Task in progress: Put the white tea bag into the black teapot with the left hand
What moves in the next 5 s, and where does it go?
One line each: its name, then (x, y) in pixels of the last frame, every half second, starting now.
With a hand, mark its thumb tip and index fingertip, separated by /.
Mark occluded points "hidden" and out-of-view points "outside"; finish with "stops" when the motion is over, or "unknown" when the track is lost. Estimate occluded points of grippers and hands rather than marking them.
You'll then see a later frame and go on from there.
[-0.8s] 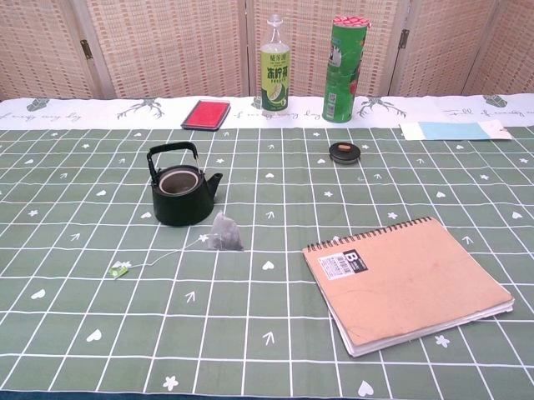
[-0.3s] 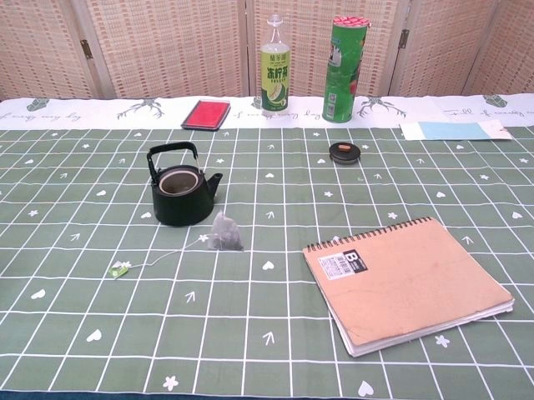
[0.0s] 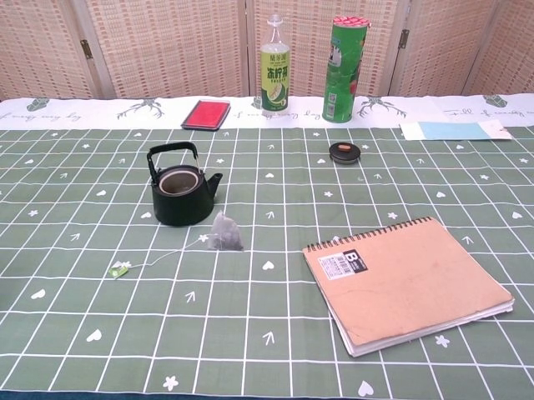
white tea bag: (224, 234) (224, 234) (224, 234) (224, 234) (224, 234) (224, 234) (224, 234) (224, 234) (202, 228) (154, 181) (167, 163)
left robot hand: outside (38, 232)/(47, 223) (73, 249)/(81, 237) (103, 263)/(111, 249) (112, 270)/(119, 256) (117, 273)/(120, 264) (118, 272)/(114, 266) (117, 233)/(111, 228) (127, 152)/(122, 146) (150, 96)/(145, 91) (164, 70)/(159, 64)

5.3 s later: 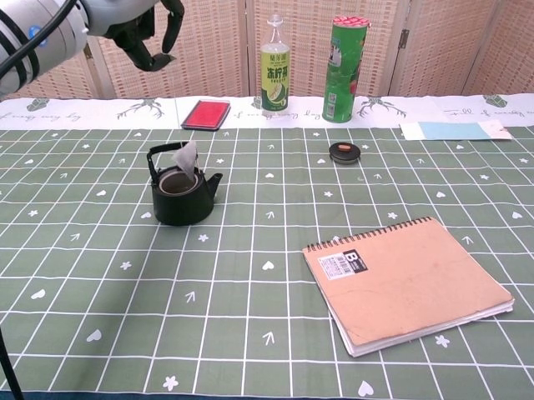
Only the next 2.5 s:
white tea bag: (186, 158) (182, 179) (179, 185) stops
left robot hand: (170, 57)/(165, 51) (161, 88)/(158, 82) (137, 151)/(132, 145) (117, 215)/(118, 190) (98, 260)/(125, 154) outside

